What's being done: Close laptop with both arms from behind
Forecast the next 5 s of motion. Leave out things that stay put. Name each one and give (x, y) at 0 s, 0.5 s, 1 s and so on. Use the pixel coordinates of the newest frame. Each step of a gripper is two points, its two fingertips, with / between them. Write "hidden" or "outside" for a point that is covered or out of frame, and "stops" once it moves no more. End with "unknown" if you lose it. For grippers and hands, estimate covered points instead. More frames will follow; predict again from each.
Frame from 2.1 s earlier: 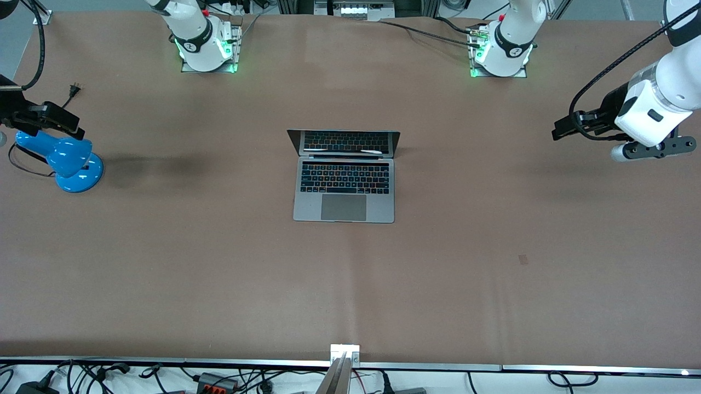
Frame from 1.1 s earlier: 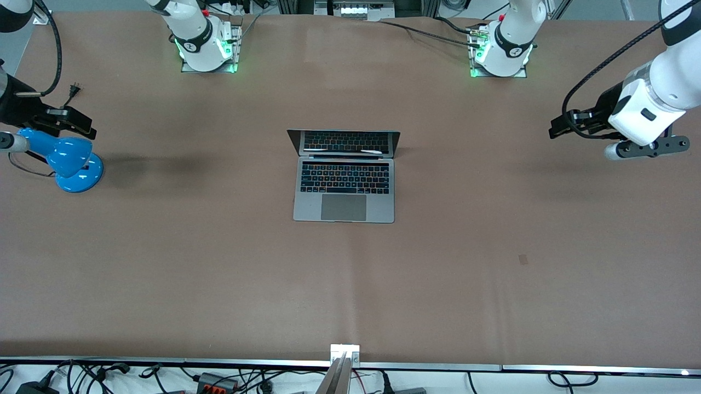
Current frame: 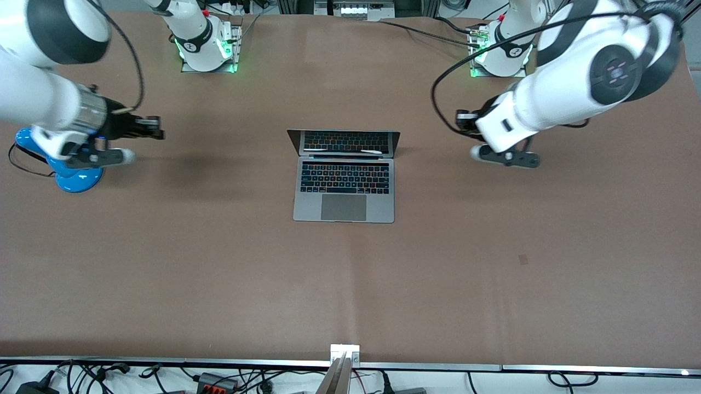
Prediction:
robot's left gripper: (461, 130)/(462, 130) (411, 125)/(411, 125) (402, 114)/(402, 114) (393, 117)/(393, 117) (388, 126)/(388, 126) (392, 144)/(392, 144) (391, 160)/(391, 160) (388, 171)/(388, 171) (384, 181)/(384, 181) (382, 186)/(383, 186) (384, 188)/(384, 188)
robot's right gripper: (162, 136)/(163, 136) (249, 130)/(249, 130) (289, 122)/(289, 122) (294, 127)/(295, 127) (298, 135)/(298, 135) (299, 153)/(299, 153) (297, 171)/(298, 171) (293, 186)/(293, 186) (294, 196)/(295, 196) (298, 202)/(298, 202) (299, 203)/(299, 203)

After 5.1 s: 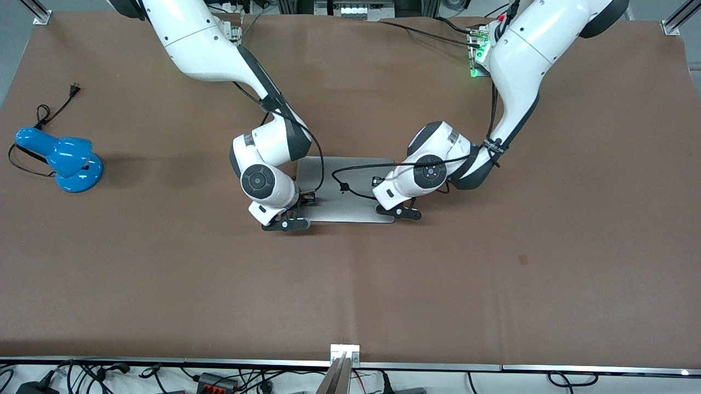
robot's left gripper: (386, 188)/(386, 188) (413, 177)/(413, 177) (460, 171)/(460, 171) (516, 146)/(517, 146) (541, 144)/(549, 143) (556, 144)/(578, 143) (569, 136)/(611, 137) (570, 137)/(612, 138) (570, 141)/(612, 141) (572, 146)/(614, 147) (572, 147)/(614, 147)
robot's right gripper: (299, 203)/(299, 203) (297, 206)/(297, 206) (247, 204)/(248, 204) (178, 197)/(202, 198) (106, 185)/(148, 189) (74, 183)/(116, 189) (30, 180)/(74, 184) (32, 173)/(76, 176) (43, 136)/(85, 138) stops

